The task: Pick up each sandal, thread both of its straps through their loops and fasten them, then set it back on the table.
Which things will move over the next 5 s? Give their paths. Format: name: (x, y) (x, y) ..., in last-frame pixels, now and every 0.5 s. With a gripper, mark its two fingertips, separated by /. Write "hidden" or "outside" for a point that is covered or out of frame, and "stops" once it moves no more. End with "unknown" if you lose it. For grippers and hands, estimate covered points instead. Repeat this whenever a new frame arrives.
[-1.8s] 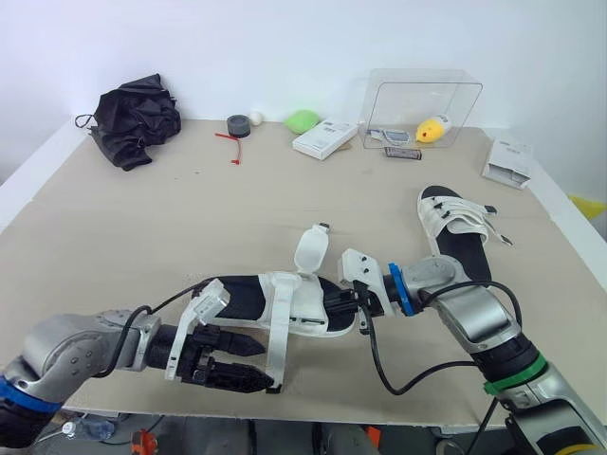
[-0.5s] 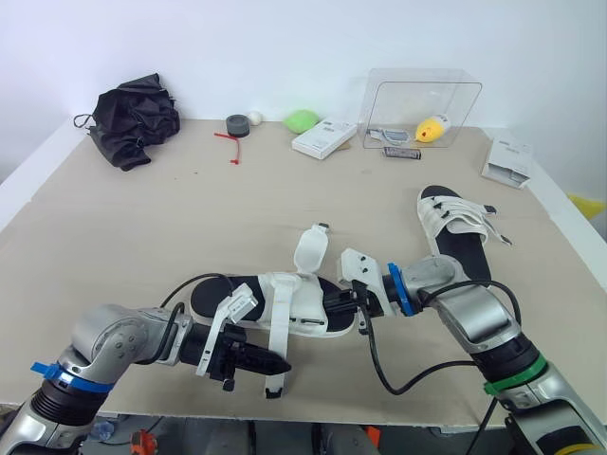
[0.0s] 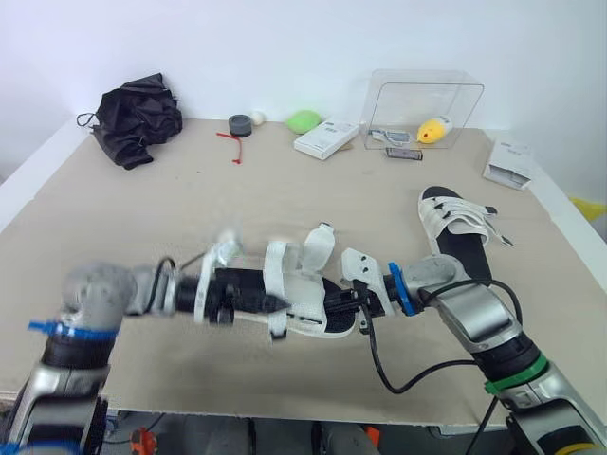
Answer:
left gripper: (287, 304)/(290, 305) (291, 276)/(294, 276) (289, 288)/(292, 289) (296, 288)/(299, 289) (289, 310)/(292, 312) (287, 323)/(289, 326) (293, 297)/(295, 317) (227, 329)/(215, 354) (262, 340)/(263, 374) (263, 362)/(265, 381) (265, 383)/(267, 388)

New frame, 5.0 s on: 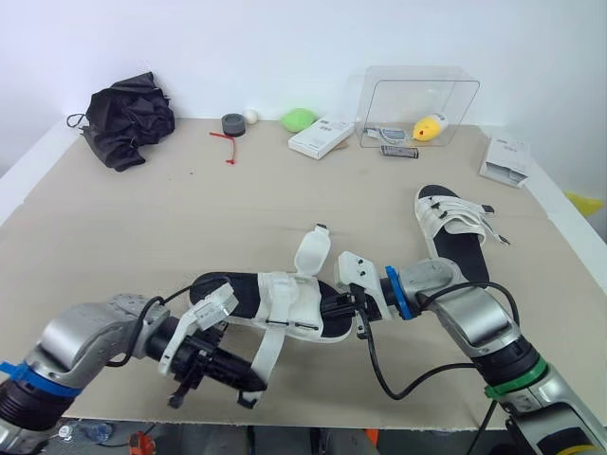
left gripper: (265, 383)/(267, 388) (279, 330)/(282, 331) (294, 277)/(297, 275) (296, 263)/(306, 242) (298, 240)/(310, 213) (302, 241)/(317, 216) (332, 231)/(347, 210) (335, 218)/(342, 211) (333, 228)/(337, 226) (320, 281)/(319, 284) (300, 314)/(286, 344)

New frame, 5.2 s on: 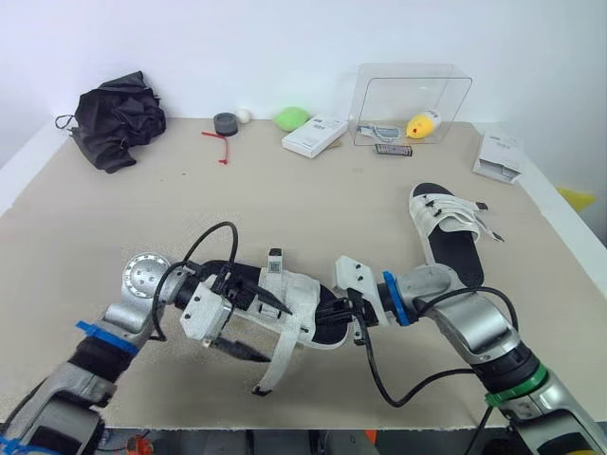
left gripper: (292, 314)/(271, 360) (267, 349)/(262, 384) (282, 371)/(285, 386) (289, 367)/(291, 370) (307, 319)/(309, 321) (316, 296)/(319, 297) (314, 302)/(315, 312) (312, 309)/(310, 332) (310, 317)/(305, 352) (296, 317)/(286, 360) (279, 320)/(266, 365)

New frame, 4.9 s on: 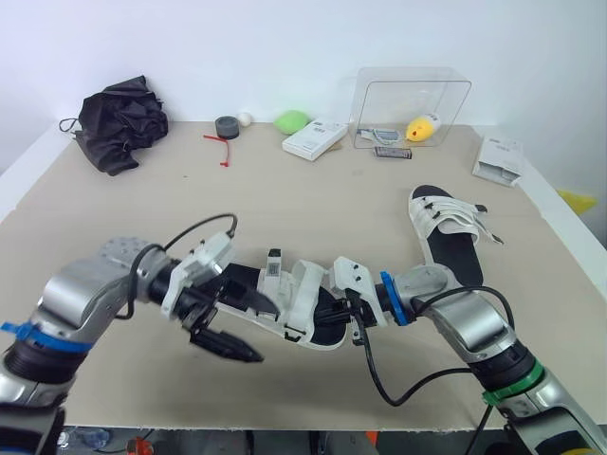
left gripper: (279, 314)/(264, 360) (279, 343)/(277, 385) (286, 335)/(294, 366) (292, 330)/(303, 355) (294, 347)/(296, 352) (282, 361)/(285, 365) (306, 293)/(309, 293) (313, 268)/(316, 268) (320, 244)/(323, 243) (325, 228)/(328, 227) (324, 244)/(327, 244)

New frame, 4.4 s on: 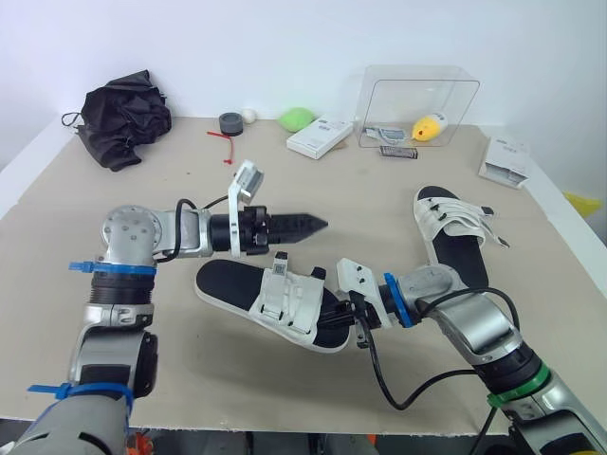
left gripper: (325, 225)/(328, 224) (325, 241)/(327, 240) (324, 257)/(327, 257) (322, 270)/(325, 270) (316, 268)/(319, 268) (313, 271)/(316, 271) (314, 276)/(317, 276) (323, 242)/(326, 242) (275, 250)/(276, 280) (251, 286)/(254, 334) (260, 302)/(270, 347)
right gripper: (293, 321)/(293, 326) (293, 321)/(293, 326) (292, 321)/(292, 326) (292, 321)/(292, 326) (292, 321)/(292, 326) (292, 322)/(292, 326) (291, 322)/(291, 327) (292, 322)/(292, 327) (293, 322)/(293, 326) (295, 321)/(295, 326) (306, 317)/(306, 321)

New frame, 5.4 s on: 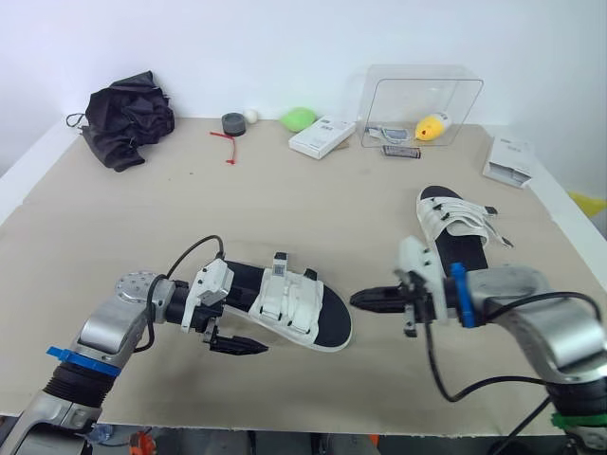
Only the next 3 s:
white and black strap sandal: (274, 303) (274, 301) (244, 268) (191, 221) (181, 222) (185, 229) (188, 235)
left gripper: (259, 302)/(268, 349) (268, 307)/(273, 328) (250, 272)/(254, 277) (207, 215)/(214, 218) (191, 219)/(205, 223) (186, 235)/(218, 244) (182, 248)/(229, 262)
right gripper: (351, 299)/(350, 302) (373, 283)/(372, 288) (377, 268)/(375, 273) (358, 254)/(355, 258) (351, 251)/(349, 256) (357, 261)/(355, 266) (361, 269)/(359, 274)

